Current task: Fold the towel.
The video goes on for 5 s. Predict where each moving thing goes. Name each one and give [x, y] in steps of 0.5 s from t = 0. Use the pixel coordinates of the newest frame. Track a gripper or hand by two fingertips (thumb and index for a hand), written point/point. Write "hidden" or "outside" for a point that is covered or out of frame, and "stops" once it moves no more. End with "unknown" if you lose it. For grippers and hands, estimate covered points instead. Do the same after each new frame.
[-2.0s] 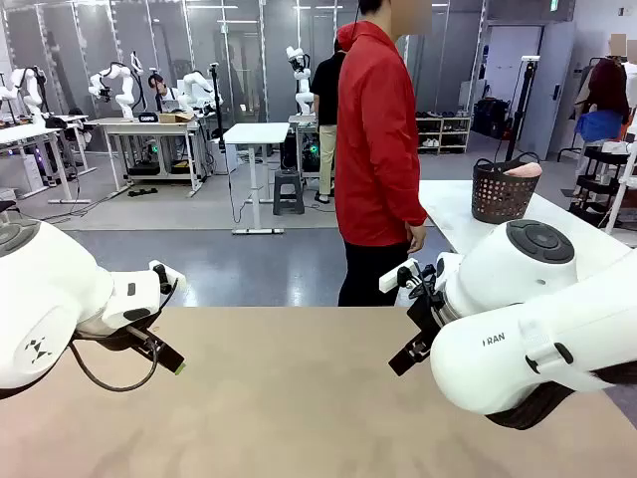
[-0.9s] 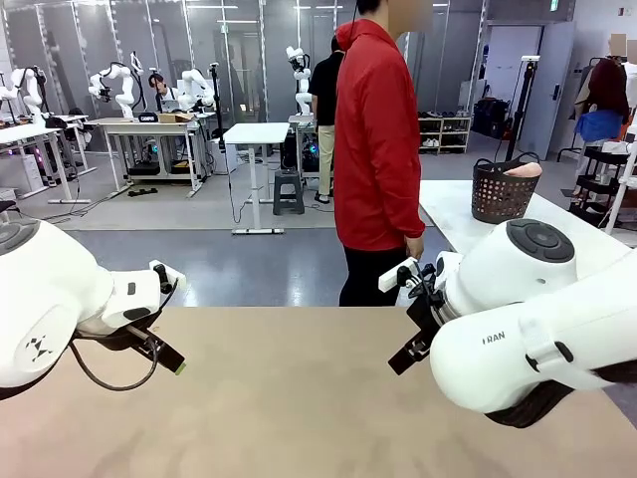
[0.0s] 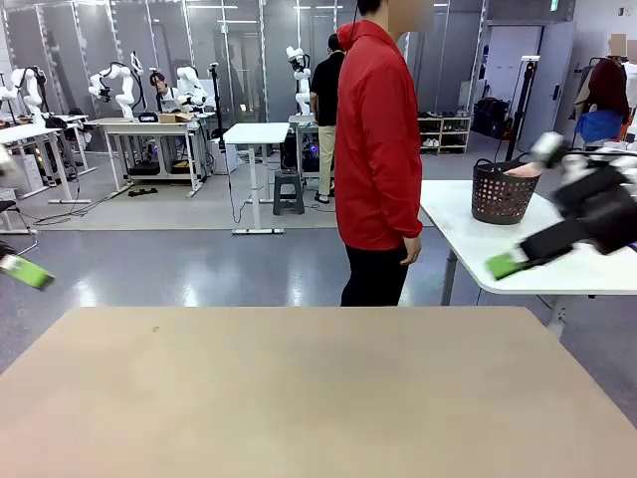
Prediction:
pink towel: [507, 188] [507, 188] [507, 188] [507, 188] [507, 188] [491, 191] [471, 194] [385, 221] [383, 265] [408, 293] [426, 306]
black perforated basket: [504, 191] [504, 191] [504, 191] [504, 191] [504, 191] [491, 188] [473, 197] [387, 222] [386, 268] [415, 297] [435, 305]
hand on the left: [415, 258]/[402, 264] [418, 256]/[405, 262] [418, 256]/[405, 262] [431, 239]/[422, 247] [482, 173]/[493, 196] [462, 171]/[479, 198] [429, 173]/[439, 188] [357, 182]/[351, 203] [358, 207]/[341, 231] [407, 230]/[394, 254] [446, 259]/[440, 280]
hand on the right: outside outside outside outside [478, 157]/[488, 164] [458, 168]/[465, 175] [455, 167]/[462, 176] [399, 182]/[410, 191] [403, 218]/[415, 229] [426, 238]/[438, 250] [438, 241]/[452, 252]
robot's left gripper: [39, 284]/[50, 286] outside outside outside stops
robot's right gripper: [496, 278]/[493, 272] [614, 289]/outside [600, 290]/[625, 259] [611, 293]/[635, 261] stops

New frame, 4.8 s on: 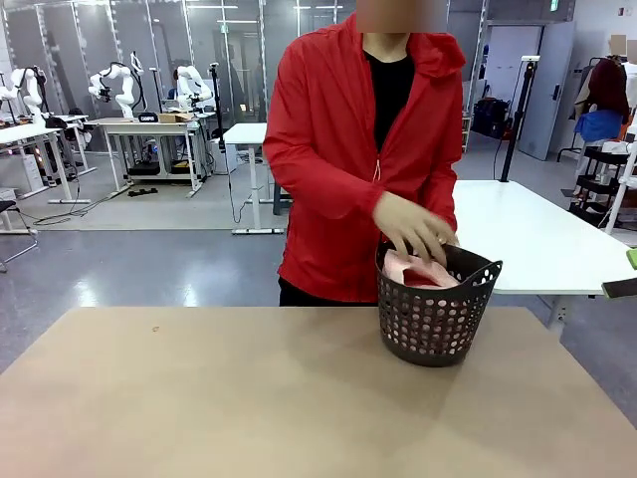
pink towel: [426, 302] [426, 313] [377, 332] [317, 353] [293, 361] [299, 347] [306, 337] [321, 291] [303, 287] [288, 288] [289, 292]
black perforated basket: [435, 305] [436, 305] [449, 304] [466, 302] [473, 302] stops
hand on the left: [448, 240]/[444, 265] [442, 287]/[433, 301] [384, 300]/[373, 313] [314, 305]/[300, 318] [280, 299]/[269, 310] [326, 238]/[317, 251] [349, 219]/[347, 242] [290, 237]/[291, 254] [216, 214]/[222, 228] [169, 204]/[173, 220] [174, 207]/[171, 226]
hand on the right: [441, 242]/[454, 253] [433, 239]/[448, 250] [444, 238]/[461, 248] [461, 238]/[478, 247] [488, 230]/[506, 250] [396, 223]/[410, 237] [347, 202]/[356, 209] [359, 151]/[365, 162] [374, 179]/[375, 190] [376, 200]/[377, 214] [378, 206]/[386, 223]

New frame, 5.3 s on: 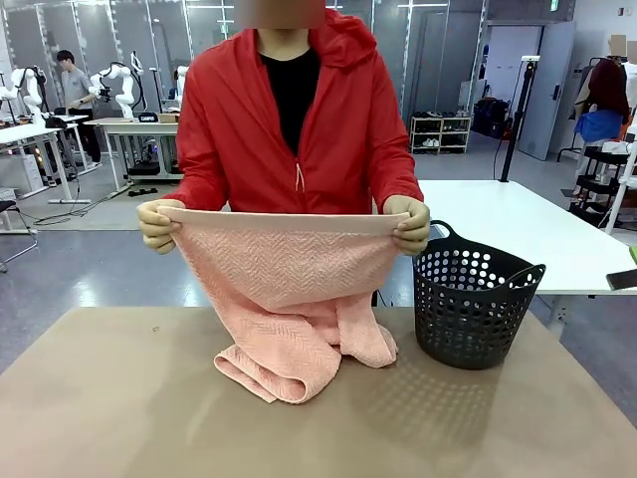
hand on the left: [182, 206]/[178, 225] [203, 202]/[193, 222] [205, 198]/[189, 218] [205, 199]/[184, 220] [205, 200]/[181, 223] [200, 199]/[184, 221] [193, 196]/[186, 218] [192, 192]/[185, 216] [191, 191]/[184, 215] [190, 190]/[183, 215] [193, 229]/[189, 254]
hand on the right: [387, 207]/[398, 226] [405, 209]/[417, 228] [407, 205]/[417, 224] [407, 204]/[417, 222] [406, 202]/[416, 220] [408, 202]/[418, 220] [410, 199]/[420, 216] [411, 195]/[420, 214] [412, 193]/[420, 212] [411, 190]/[419, 208] [393, 229]/[397, 245]
robot's left gripper: outside outside [61, 190]/[79, 129] [76, 201]/[94, 140] [98, 207]/[119, 147] [184, 197]/[201, 151] [212, 215]/[223, 177] [213, 231]/[221, 196] [221, 233]/[223, 222] [224, 231]/[224, 228] [223, 228]/[223, 227]
robot's right gripper: [615, 283]/outside [590, 190]/[607, 198] [474, 172]/[483, 210] [466, 171]/[474, 210] [456, 171]/[466, 211] [414, 160]/[420, 198] [391, 173]/[393, 205] [384, 203]/[386, 232] [383, 232]/[383, 239] [385, 234]/[385, 235] [385, 232]/[385, 233]

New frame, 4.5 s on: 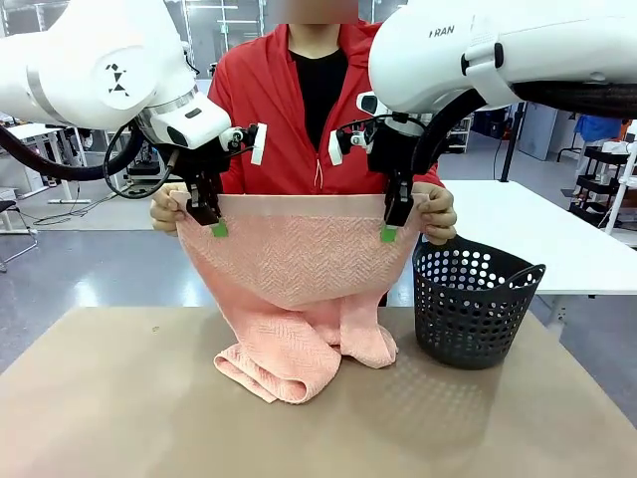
pink towel: [299, 284] [298, 284] [297, 284] [297, 285] [297, 281] [301, 269] [303, 271] [303, 279] [304, 280] [303, 278] [303, 271]
hand on the left: [190, 190]/[183, 215] [193, 229]/[189, 254] [195, 269]/[195, 293] [198, 308]/[201, 332] outside outside outside outside outside outside [196, 172]/[191, 194]
hand on the right: [411, 190]/[419, 208] [393, 229]/[397, 245] [375, 269]/[375, 281] [356, 308]/[352, 318] [373, 311]/[375, 325] outside outside outside outside outside [408, 175]/[411, 187]

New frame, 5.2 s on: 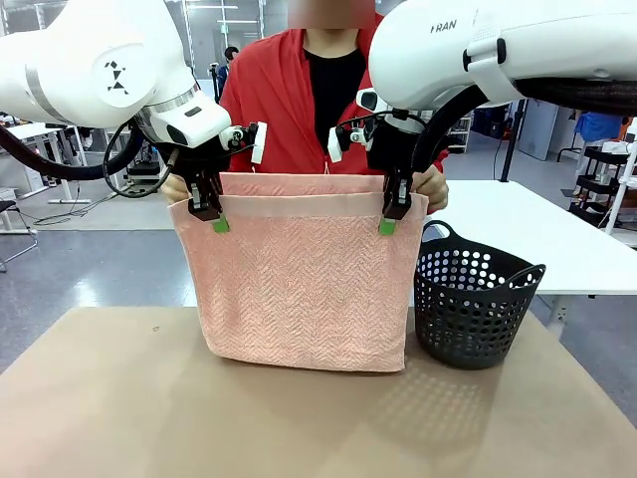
pink towel: [303, 273] [302, 278] [302, 278] [302, 276] [298, 268] [296, 263] stops
hand on the left: [194, 178]/[189, 199] [187, 191]/[179, 218] [190, 194]/[188, 210] [190, 193]/[194, 208] [186, 184]/[185, 200] [183, 177]/[177, 194] [179, 178]/[175, 195] [175, 178]/[173, 194] [173, 175]/[173, 190] [166, 176]/[176, 190] [184, 252]/[191, 268]
hand on the right: [411, 178]/[416, 191] [418, 195]/[423, 217] [413, 189]/[410, 206] [414, 188]/[407, 202] [412, 178]/[402, 190] [412, 171]/[398, 180] [414, 172]/[402, 182] [416, 173]/[405, 183] [418, 170]/[406, 181] [419, 168]/[407, 179] outside
robot's left gripper: [224, 229]/[224, 228] [224, 229]/[224, 228] [222, 237]/[226, 218] [222, 218]/[226, 195] [208, 173]/[212, 134] [209, 179]/[213, 139] [214, 203]/[219, 168] [221, 212]/[221, 209] [221, 206]/[221, 203] stops
robot's right gripper: [384, 232]/[385, 233] [384, 232]/[385, 233] [384, 224]/[385, 238] [388, 200]/[388, 219] [399, 137]/[398, 174] [391, 140]/[392, 179] [375, 158]/[376, 192] [375, 190]/[376, 206] [373, 190]/[374, 202] [376, 196]/[376, 198] [375, 197]/[375, 198]

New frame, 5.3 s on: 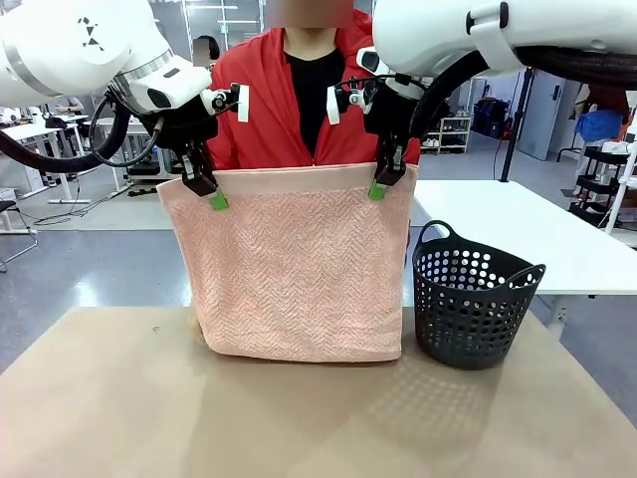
pink towel: [294, 261] [294, 261] [292, 249] [291, 237] [290, 223] [289, 224] [290, 231] [290, 231] [288, 232] [279, 241] [271, 250]
hand on the left: [207, 325]/[203, 342] outside outside [183, 173]/[179, 191] [185, 164]/[169, 189] [188, 159]/[180, 175] [178, 171]/[168, 194] [179, 171]/[174, 193] [178, 174]/[174, 194] [174, 193]/[169, 211] [170, 213]/[163, 228]
hand on the right: outside [398, 321]/[400, 340] [392, 285]/[391, 305] [407, 208]/[408, 225] [403, 157]/[406, 170] outside [411, 172]/[415, 190] [411, 167]/[400, 184] [405, 168]/[393, 185] [386, 180]/[374, 198] [367, 192]/[356, 211]
robot's left gripper: [223, 206]/[223, 205] [223, 206]/[223, 205] [223, 206]/[223, 205] [223, 206]/[223, 205] [223, 206]/[223, 205] [223, 206]/[223, 205] [223, 206]/[223, 205] [223, 206]/[223, 205] [222, 212]/[223, 196] [220, 187]/[220, 160] [155, 129]/[140, 107]
robot's right gripper: [375, 197]/[375, 198] [375, 197]/[375, 198] [375, 197]/[375, 198] [375, 197]/[375, 198] [375, 197]/[375, 198] [375, 197]/[375, 198] [375, 197]/[375, 198] [374, 197]/[375, 198] [375, 190]/[376, 201] [380, 157]/[382, 185] [444, 98]/[433, 121]

